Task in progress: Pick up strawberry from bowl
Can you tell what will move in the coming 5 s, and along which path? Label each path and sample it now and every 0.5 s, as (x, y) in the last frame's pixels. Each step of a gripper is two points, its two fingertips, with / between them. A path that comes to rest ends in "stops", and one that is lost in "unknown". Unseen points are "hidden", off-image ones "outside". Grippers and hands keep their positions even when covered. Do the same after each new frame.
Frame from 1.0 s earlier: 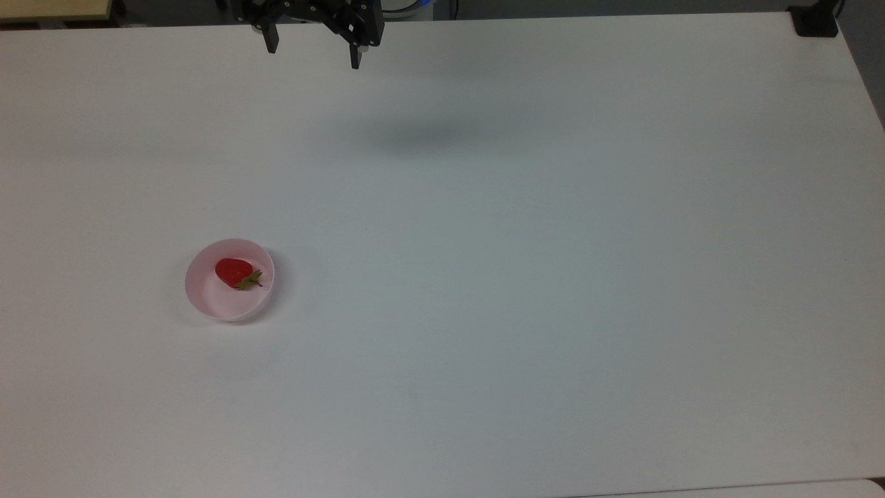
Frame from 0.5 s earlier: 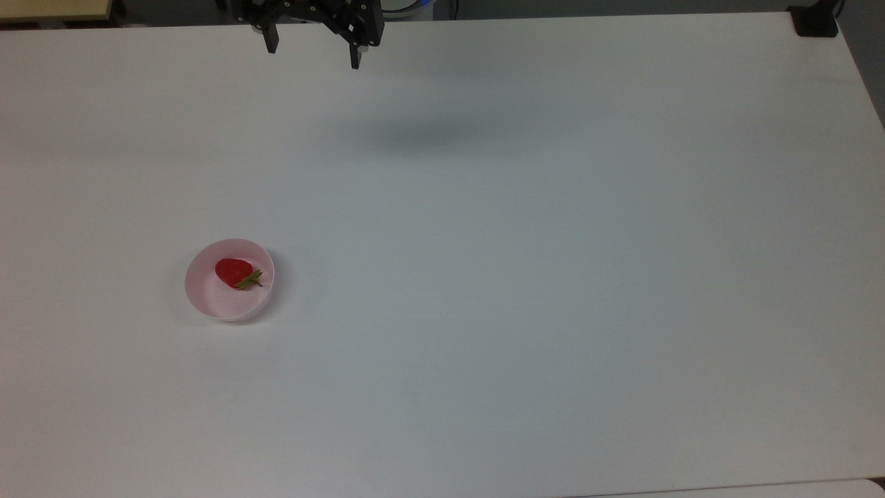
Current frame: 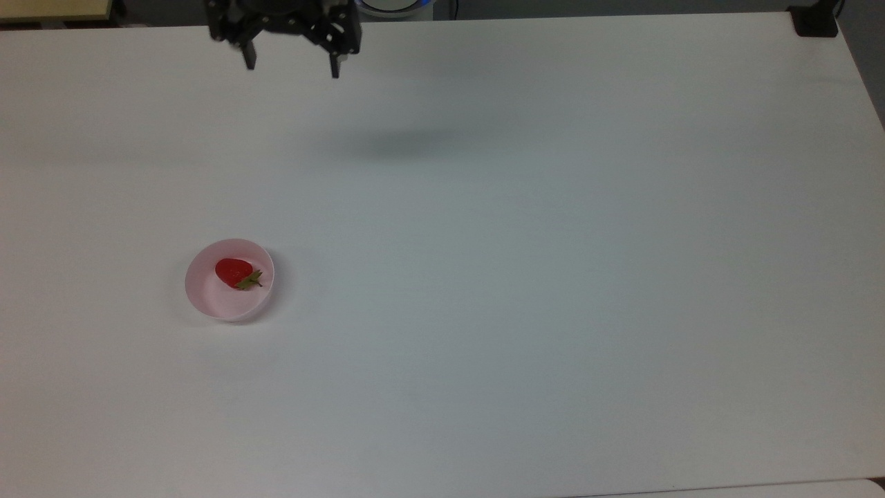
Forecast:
red strawberry: (238, 274) (238, 274) (238, 274) (238, 274) (238, 274) (234, 279) (238, 283) (252, 294) (264, 299) stops
pink bowl: (230, 279) (230, 279) (230, 279) (230, 279) (230, 279) (231, 279) (237, 279) (251, 284) (257, 288) stops
gripper: (254, 64)/(330, 71) (210, 156)/(282, 163) (175, 229)/(242, 239) (178, 250)/(240, 240) (184, 270)/(239, 260) (187, 272)/(241, 261) (197, 276)/(246, 265) (194, 275)/(239, 266) (204, 272)/(249, 262) (214, 273)/(259, 264) (223, 276)/(267, 276)

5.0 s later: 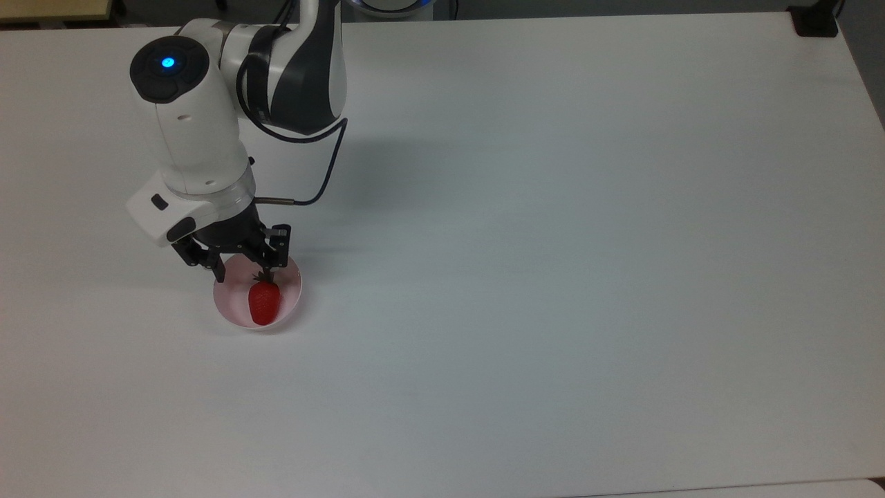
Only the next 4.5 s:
red strawberry: (264, 300) (264, 300) (263, 300) (262, 300) (265, 295) (247, 266) (167, 234) (125, 237) (115, 246) (115, 246)
gripper: (223, 277)/(267, 277) (226, 281)/(269, 285) (232, 287)/(274, 293) (244, 291)/(277, 296) (248, 290)/(277, 294) (240, 256)/(271, 257) (141, 225)/(173, 223) (104, 229)/(132, 229) (78, 221)/(128, 223) (120, 188)/(184, 192)

